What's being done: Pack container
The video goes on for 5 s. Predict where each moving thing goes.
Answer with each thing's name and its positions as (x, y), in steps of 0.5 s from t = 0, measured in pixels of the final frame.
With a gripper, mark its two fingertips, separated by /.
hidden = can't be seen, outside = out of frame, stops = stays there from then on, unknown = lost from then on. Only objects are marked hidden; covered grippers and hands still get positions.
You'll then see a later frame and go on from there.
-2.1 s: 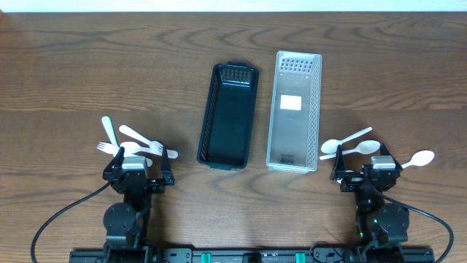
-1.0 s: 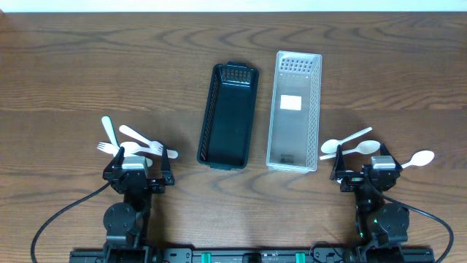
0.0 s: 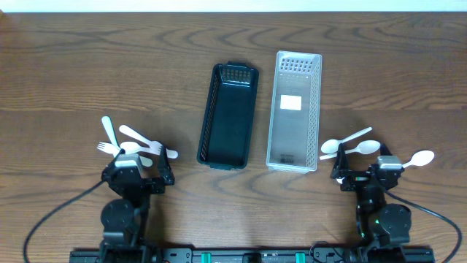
clear plastic basket: (295, 112) (295, 112) (295, 112) (295, 112) (291, 112) (281, 111) (275, 111) stops
robot's left gripper: (123, 151)/(163, 149) (116, 116)/(159, 112) (135, 100)/(158, 99) (164, 106)/(165, 106) (193, 119)/(193, 119) (202, 122)/(202, 122) (197, 122)/(198, 122) (126, 105)/(154, 99) (113, 112)/(145, 105) stops
robot's right gripper: (342, 145)/(381, 145) (343, 121)/(385, 123) (348, 95)/(361, 96) (337, 107)/(337, 107) (321, 110)/(321, 110) (299, 112)/(299, 112) (316, 109)/(323, 109) (393, 97)/(422, 125) (414, 135)/(430, 169) (415, 147)/(428, 178) (403, 154)/(414, 178)

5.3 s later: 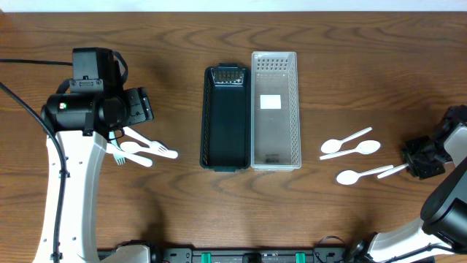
white plastic spoon: (407, 164) (406, 168) (389, 108) (295, 92) (283, 111) (274, 126) stops
white plastic spoon: (363, 174) (363, 174) (363, 174) (363, 174) (363, 174) (363, 174) (363, 174) (363, 174) (363, 174) (363, 172) (363, 159)
robot's right gripper: (406, 161)/(411, 171) (407, 168)/(407, 168) (406, 111)/(407, 112) (295, 89)/(296, 89) (270, 119)/(280, 119) (303, 77)/(317, 79) (399, 100)/(414, 126) (370, 146)/(380, 166) (359, 170)/(367, 186) (361, 170)/(363, 176) (361, 172)/(361, 173)

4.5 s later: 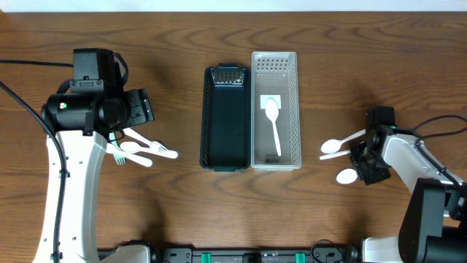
white plastic spoon: (363, 172) (363, 159) (353, 106) (300, 91) (279, 111) (271, 118) stops
robot's right gripper: (361, 170)/(363, 176) (361, 172)/(361, 173) (355, 93)/(355, 93) (299, 94)/(299, 94) (281, 113)/(282, 113) (278, 110)/(287, 109) (384, 76)/(401, 91) (384, 106)/(395, 125) (365, 138)/(374, 153) (357, 145)/(366, 159) (358, 145)/(361, 150)

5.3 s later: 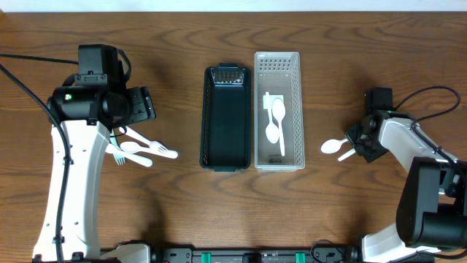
white plastic spoon: (364, 145) (366, 127) (334, 126) (303, 124) (278, 123) stops
white plastic spoon: (345, 140) (345, 140) (345, 140) (345, 140) (345, 140) (345, 140) (345, 140) (345, 140) (345, 140) (346, 142) (346, 117)
robot's right gripper: (359, 147)/(359, 148) (362, 132)/(362, 132) (315, 70)/(315, 71) (278, 112)/(279, 112) (269, 123)/(283, 122) (333, 48)/(347, 52) (361, 96)/(371, 114) (348, 122)/(356, 141) (343, 131)/(352, 151) (347, 143)/(349, 146) (345, 137)/(346, 137)

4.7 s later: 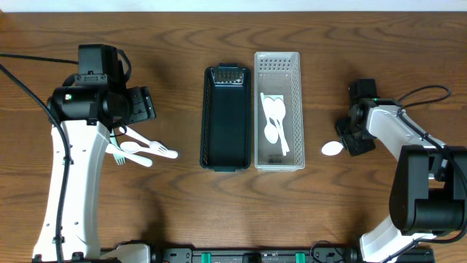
white plastic spoon: (347, 143) (346, 100) (299, 96) (269, 103) (263, 118) stops
white plastic fork: (144, 140) (144, 140) (144, 140) (144, 140) (144, 140) (144, 140) (144, 140) (144, 140) (144, 140) (145, 138) (149, 131)
robot's left gripper: (115, 113)/(147, 106) (115, 113)/(147, 106) (115, 113)/(147, 106) (115, 113)/(147, 106) (112, 116)/(151, 107) (113, 118)/(144, 99) (133, 123)/(153, 95) (140, 131)/(158, 103) (144, 144)/(162, 118) (147, 148)/(165, 123) (153, 142)/(171, 117)
robot's right gripper: (348, 144)/(348, 145) (347, 102)/(348, 102) (287, 70)/(287, 70) (270, 111)/(270, 111) (271, 110)/(276, 110) (311, 59)/(325, 61) (328, 55)/(343, 58) (328, 57)/(343, 60) stops

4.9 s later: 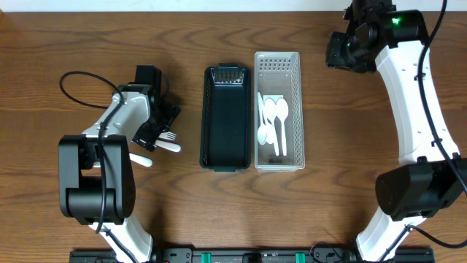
robot's left gripper: (152, 142)/(170, 117) (154, 142)/(172, 117) (152, 150)/(169, 123) (141, 152)/(159, 123) (138, 162)/(154, 133) (138, 170)/(153, 140) (128, 172)/(143, 141) (114, 174)/(128, 143) (109, 173)/(126, 143) (127, 180)/(141, 151) (125, 165)/(138, 138)
robot's right gripper: (329, 59)/(343, 62) (329, 59)/(344, 62) (330, 60)/(345, 64) (331, 61)/(345, 64) (331, 62)/(345, 65) (332, 64)/(347, 67) (333, 64)/(348, 68) (333, 67)/(349, 69) (333, 67)/(349, 69) (333, 69)/(349, 71) (334, 71)/(350, 73)

